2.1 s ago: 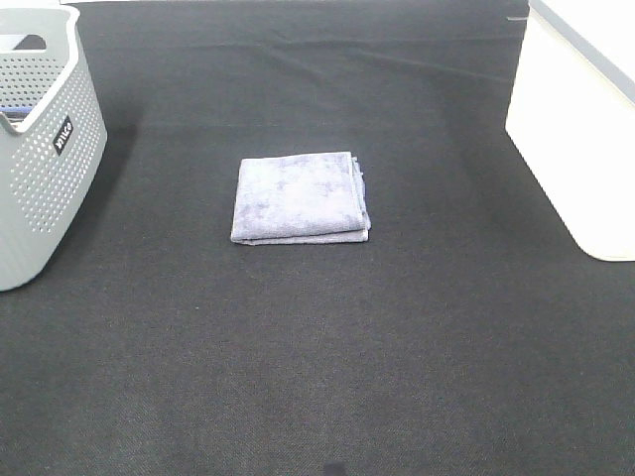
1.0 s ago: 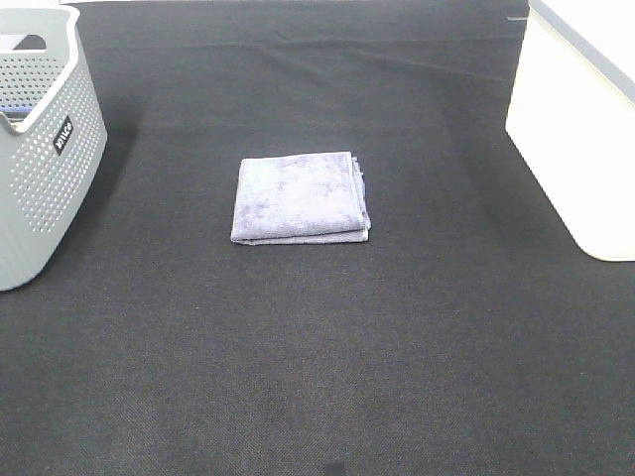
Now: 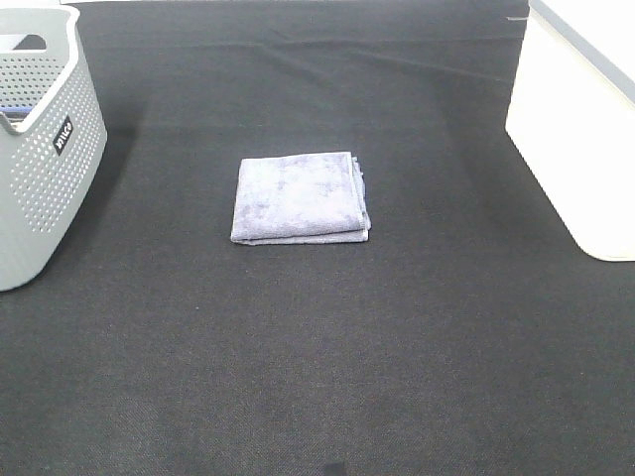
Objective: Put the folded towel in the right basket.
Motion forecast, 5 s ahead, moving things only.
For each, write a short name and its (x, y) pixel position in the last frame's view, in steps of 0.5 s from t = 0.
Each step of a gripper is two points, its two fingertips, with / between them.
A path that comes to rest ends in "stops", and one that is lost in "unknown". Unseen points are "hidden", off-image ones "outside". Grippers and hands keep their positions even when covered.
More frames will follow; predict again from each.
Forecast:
black robot gripper: outside outside outside outside outside outside outside (379, 122)/(435, 132) (353, 153)/(402, 170) (339, 181)/(384, 198) (319, 182)/(367, 196)

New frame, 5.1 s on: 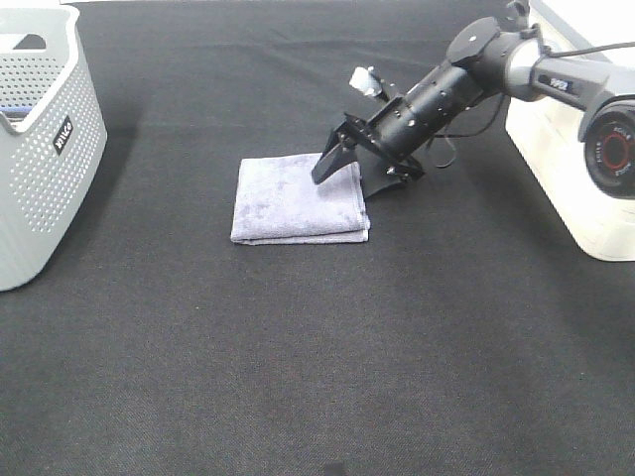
folded lavender towel: (301, 198) (304, 193) (327, 164) (411, 73) (497, 13) (568, 34) (629, 52) hidden hidden hidden hidden
black robot gripper: (316, 181)/(365, 195) (328, 176)/(353, 181) (348, 143)/(356, 141) (378, 69)/(385, 67) outside outside outside outside outside outside outside

